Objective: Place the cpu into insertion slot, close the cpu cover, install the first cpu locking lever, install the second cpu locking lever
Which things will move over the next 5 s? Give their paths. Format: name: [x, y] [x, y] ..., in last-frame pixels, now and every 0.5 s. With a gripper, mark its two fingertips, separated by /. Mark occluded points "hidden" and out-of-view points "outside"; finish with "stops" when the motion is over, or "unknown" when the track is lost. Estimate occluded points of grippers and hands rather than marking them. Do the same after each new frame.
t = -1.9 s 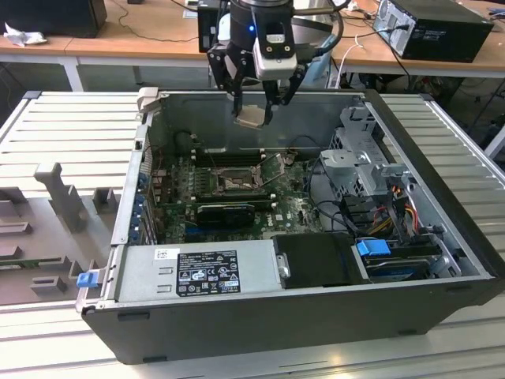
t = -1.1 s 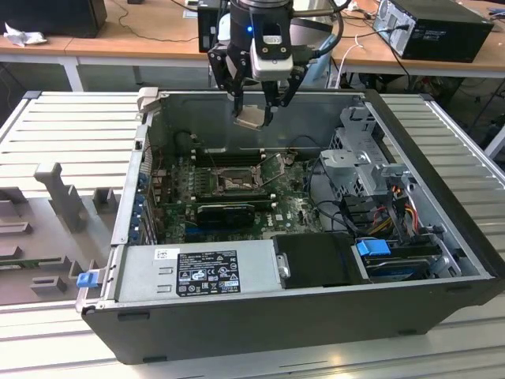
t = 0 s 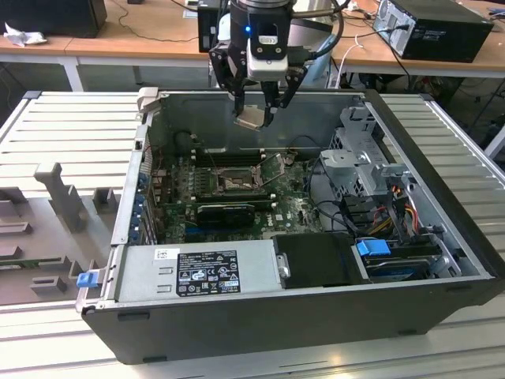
gripper: [266, 125]/[241, 116] [266, 126]/[242, 116] [266, 127]/[243, 116] [266, 128]/[245, 117] [266, 129]/[245, 117] [266, 131]/[247, 118] [265, 132]/[248, 118] [265, 133]/[250, 119] [265, 134]/[251, 119] stops

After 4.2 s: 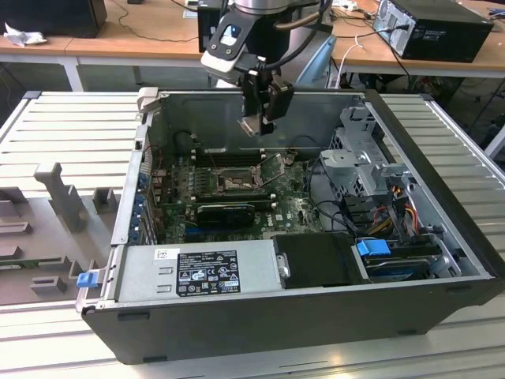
square silver CPU chip: [256, 125] [257, 125] [258, 125] [258, 128] [258, 133] [257, 138] [257, 143] [256, 148] [251, 152] [248, 156] [245, 158]
gripper: [264, 135]/[252, 119] [264, 135]/[253, 120] [263, 136]/[254, 120] [263, 137]/[255, 121] [261, 142]/[256, 125] [260, 149]/[256, 132] [259, 154]/[256, 137] [258, 159]/[255, 142] [254, 164]/[251, 147] [249, 166]/[246, 149] [247, 169]/[244, 152]

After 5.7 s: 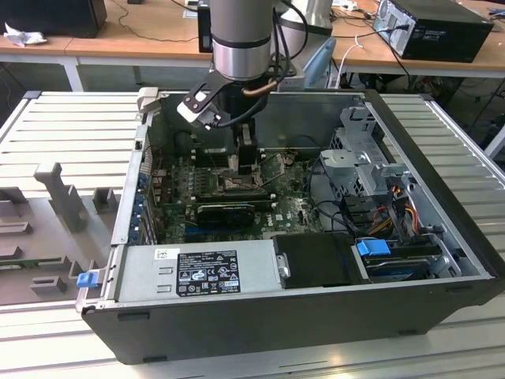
square silver CPU chip: [242, 163] [241, 166] [240, 169] [240, 171] [239, 173] [238, 175] stops
gripper: [245, 174]/[243, 158] [243, 177]/[240, 160] [242, 179]/[239, 163] [240, 181]/[238, 165] [239, 184]/[237, 168] [238, 187]/[236, 171] stops

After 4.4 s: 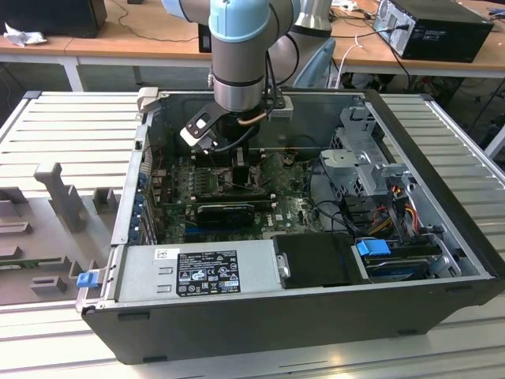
gripper: [239, 190]/[237, 174] [239, 190]/[237, 172] [239, 188]/[237, 169] [238, 179]/[238, 176] [238, 176]/[238, 176] [238, 176]/[238, 176] [238, 174]/[238, 174] [243, 174]/[243, 174] [244, 174]/[243, 174] [244, 172]/[244, 171] [244, 170]/[244, 170]

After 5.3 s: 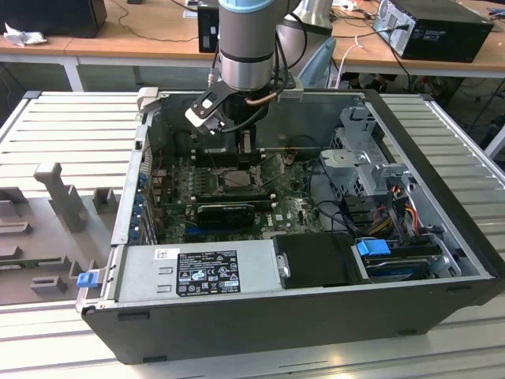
gripper: [244, 170]/[244, 169] [244, 169]/[244, 169] [244, 167]/[244, 167] [244, 164]/[244, 163] [244, 163]/[244, 163] [244, 163]/[244, 162] [244, 162]/[244, 162] [244, 162]/[244, 162] [244, 157]/[244, 157] [248, 156]/[248, 156] [252, 156]/[252, 155]

